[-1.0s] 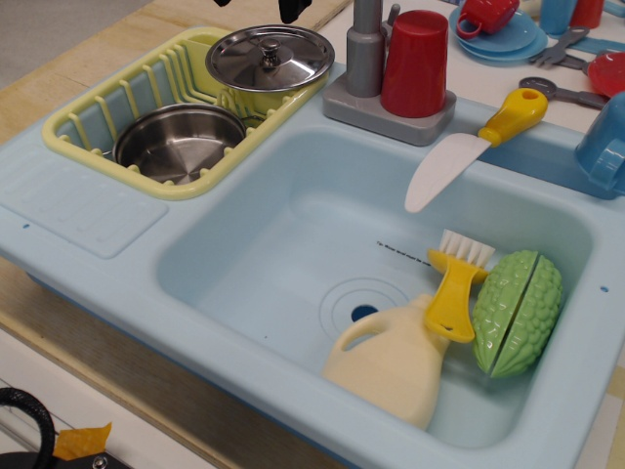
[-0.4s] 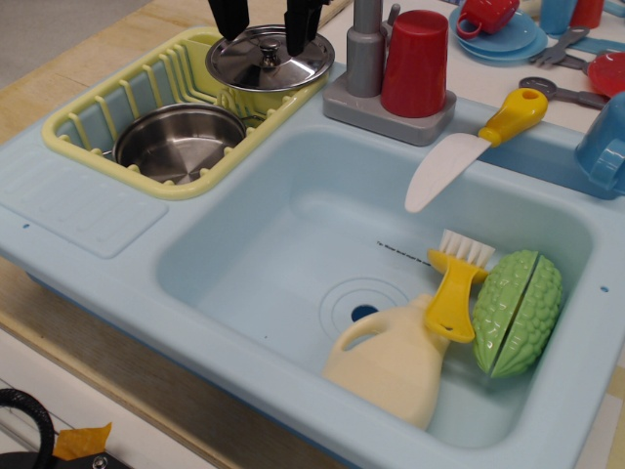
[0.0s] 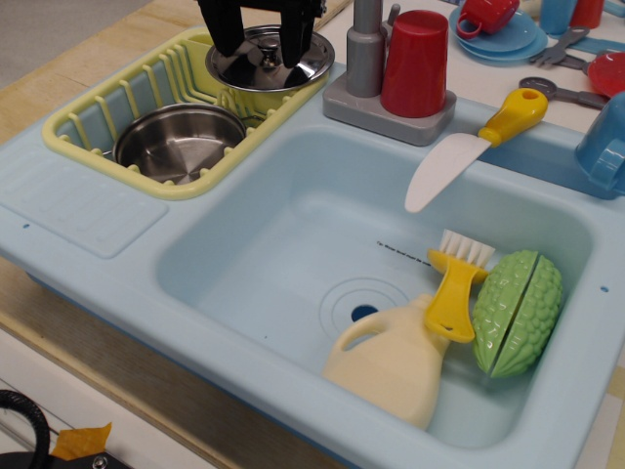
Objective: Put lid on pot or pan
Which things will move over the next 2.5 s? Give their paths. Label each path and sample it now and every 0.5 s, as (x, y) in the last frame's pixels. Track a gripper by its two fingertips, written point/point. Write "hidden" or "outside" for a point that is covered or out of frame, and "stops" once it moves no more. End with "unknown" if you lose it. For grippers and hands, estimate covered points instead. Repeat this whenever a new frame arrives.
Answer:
steel pot lid: (270, 59) (264, 62) (259, 65) (231, 79) (182, 115) (178, 117)
black robot gripper: (228, 55)/(290, 67) (234, 60)/(279, 69) (240, 66)/(268, 71) (217, 80)/(240, 83) (169, 117)/(192, 120) (165, 118)/(188, 121)

